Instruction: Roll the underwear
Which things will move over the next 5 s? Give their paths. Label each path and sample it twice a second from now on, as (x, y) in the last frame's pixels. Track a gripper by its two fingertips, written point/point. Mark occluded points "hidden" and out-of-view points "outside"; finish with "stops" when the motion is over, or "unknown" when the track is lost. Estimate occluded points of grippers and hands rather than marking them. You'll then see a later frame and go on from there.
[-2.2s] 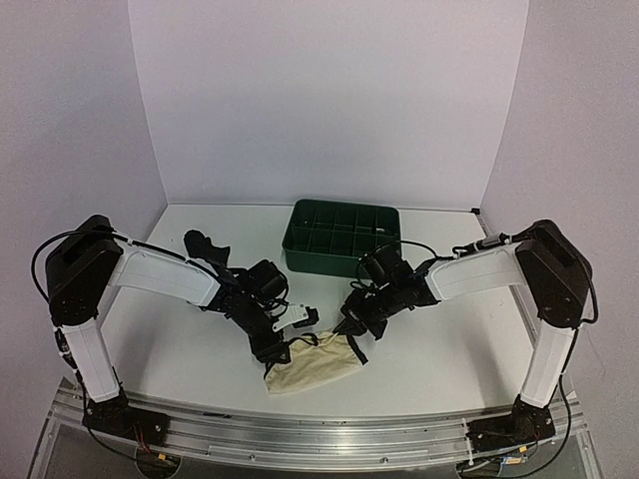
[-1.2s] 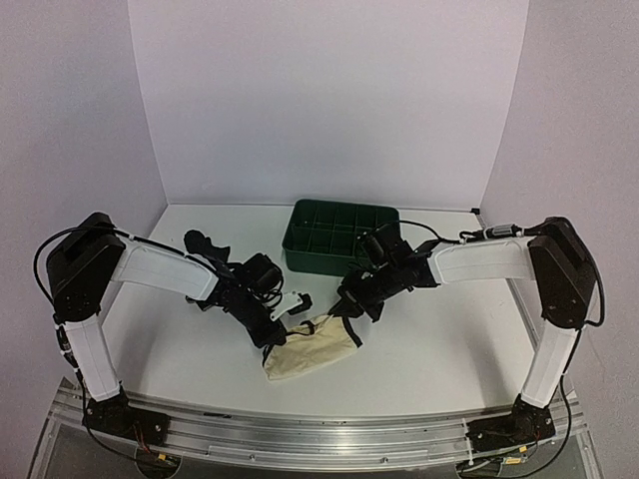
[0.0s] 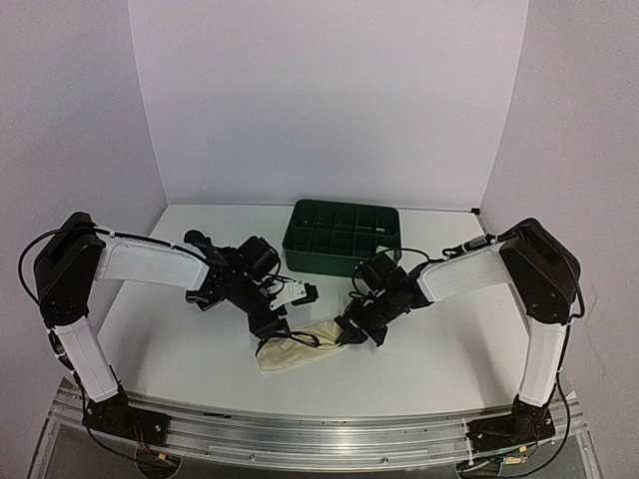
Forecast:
cream underwear with dark trim: (301, 345) (301, 345) (301, 345) (301, 345) (299, 347) (294, 356) (289, 365) (287, 369) (288, 370) (289, 363) (292, 355)
robot's left gripper: (284, 315)/(289, 336) (332, 328)/(331, 350) (322, 341)/(320, 364) (324, 332)/(322, 359) (319, 342)/(319, 349) (306, 353)/(306, 355) (290, 376)/(289, 377) (288, 383)/(287, 384) (289, 380)/(287, 381) (288, 376)/(286, 377) (294, 363)/(284, 369)
robot's right gripper: (338, 342)/(339, 342) (338, 342)/(338, 342) (338, 342)/(338, 342) (337, 341)/(337, 341) (335, 340)/(337, 342) (332, 329)/(348, 343) (321, 312)/(338, 319) (306, 357)/(321, 358) (299, 361)/(304, 362) (295, 362)/(295, 362) (313, 352)/(313, 352)

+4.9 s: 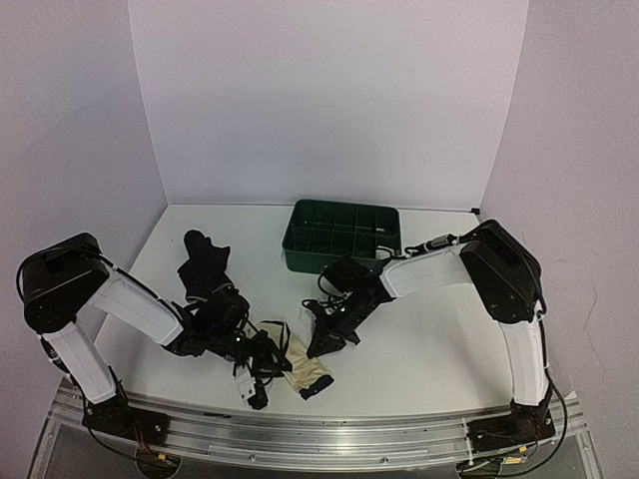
cream underwear with dark trim: (290, 357) (303, 343) (308, 335) (309, 332) (303, 333) (292, 334) (284, 335) (283, 335) (283, 333) (287, 335) (296, 346)
robot's left gripper: (291, 367)/(284, 372) (294, 349)/(277, 365) (317, 358)/(295, 381) (310, 352)/(298, 367) (296, 365)/(295, 366) (292, 370)/(291, 372) (281, 366)/(281, 367) (284, 360)/(283, 362) (283, 358)/(283, 359) (283, 347)/(276, 367) (272, 299)/(282, 314)
robot's right gripper: (311, 354)/(311, 354) (327, 343)/(327, 343) (326, 342)/(326, 342) (324, 344)/(324, 344) (319, 345)/(319, 345) (308, 335)/(323, 342) (318, 363)/(327, 343) (303, 378)/(305, 352) (292, 367)/(293, 351) (297, 366)/(297, 365) (300, 383)/(300, 382)

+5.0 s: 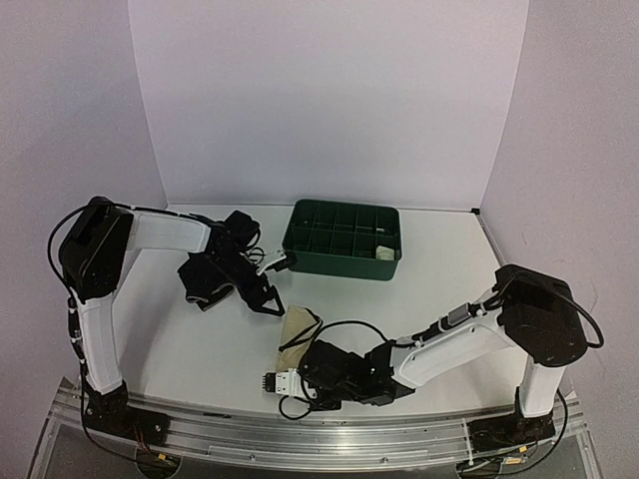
robot's left gripper: (272, 299)/(282, 314) (290, 308)/(299, 317) (258, 291)/(260, 304) (286, 364)/(272, 393) (296, 365)/(288, 384) (294, 377)/(293, 378) (290, 380)/(289, 381) (293, 377)/(293, 378) (290, 380)/(290, 381) (285, 354)/(283, 363) (282, 346)/(271, 372)
robot's right gripper: (300, 383)/(300, 382) (300, 396)/(300, 395) (295, 389)/(295, 389) (298, 385)/(299, 385) (300, 383)/(300, 384) (299, 374)/(307, 375) (320, 350)/(330, 346) (304, 392)/(306, 370) (299, 382)/(298, 368) (301, 375)/(302, 374) (302, 370)/(302, 369)

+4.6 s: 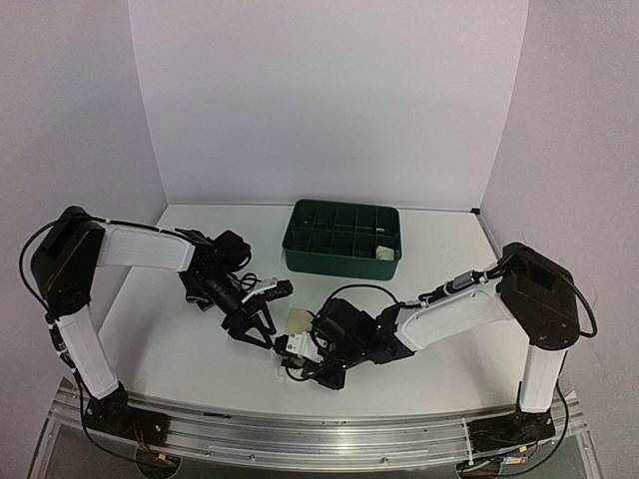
cream underwear with dark trim: (298, 344) (302, 342) (302, 345) (302, 349) (300, 354) (296, 357) (294, 356) (295, 352) (298, 348) (302, 348) (304, 350)
robot's left gripper: (275, 334)/(272, 347) (294, 348)/(282, 374) (295, 355)/(294, 357) (296, 360)/(296, 362) (283, 376)/(283, 378) (280, 377)/(280, 378) (280, 378)/(279, 379) (269, 352)/(265, 364) (285, 347)/(273, 374) (287, 355)/(285, 359) (287, 367)/(286, 369)
robot's right gripper: (304, 374)/(304, 372) (303, 370)/(304, 369) (307, 369)/(307, 369) (324, 361)/(332, 350) (323, 378)/(327, 358) (297, 390)/(297, 370) (296, 378)/(297, 370) (297, 373)/(298, 372) (297, 367)/(298, 366) (300, 365)/(300, 365) (315, 362)/(321, 353)

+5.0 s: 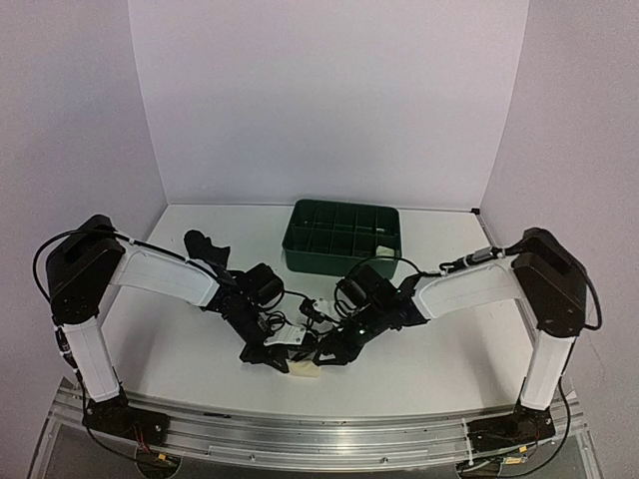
robot's left gripper: (287, 367)/(286, 369) (282, 370)/(282, 371) (282, 370)/(282, 371) (275, 353)/(272, 365) (270, 340)/(261, 368) (288, 352)/(279, 372) (286, 358)/(285, 362) (289, 358)/(288, 362) (284, 363)/(283, 366) (285, 363)/(285, 367) (289, 371)/(288, 375)
robot's right gripper: (315, 362)/(321, 353) (303, 384)/(303, 365) (297, 376)/(297, 363) (298, 370)/(298, 365) (296, 369)/(297, 367) (296, 368)/(297, 366) (297, 365)/(299, 363) (322, 356)/(330, 343) (323, 346)/(333, 342) (308, 345)/(308, 345) (304, 340)/(304, 340)

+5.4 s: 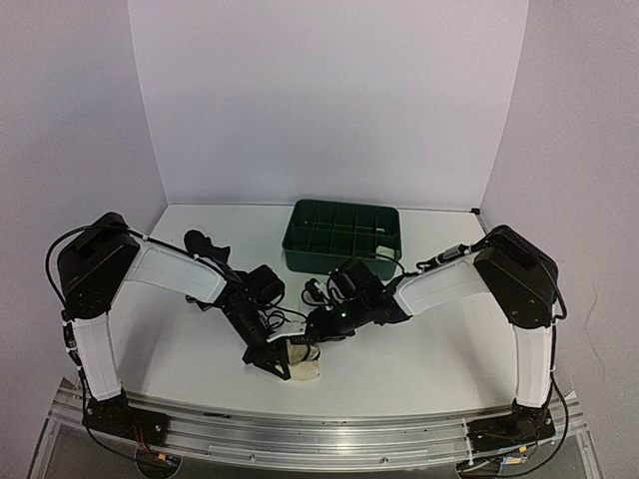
cream underwear with dark trim: (298, 361) (297, 367) (296, 368) (294, 368) (294, 365) (297, 363) (301, 363) (302, 366) (304, 371) (300, 376) (296, 377)
robot's left gripper: (288, 374)/(288, 377) (285, 381)/(285, 383) (286, 381)/(286, 382) (286, 381)/(286, 382) (285, 377)/(283, 381) (268, 343)/(260, 368) (295, 341)/(285, 366) (293, 355)/(291, 359) (293, 371)/(292, 375) (289, 377)/(288, 379) (288, 381)/(287, 383)
robot's right gripper: (300, 336)/(310, 335) (310, 296)/(327, 297) (306, 385)/(311, 356) (299, 386)/(300, 366) (300, 378)/(301, 375) (302, 371)/(303, 369) (302, 368)/(303, 367) (304, 366)/(306, 365) (330, 366)/(344, 345) (319, 386)/(325, 349) (299, 398)/(299, 365)

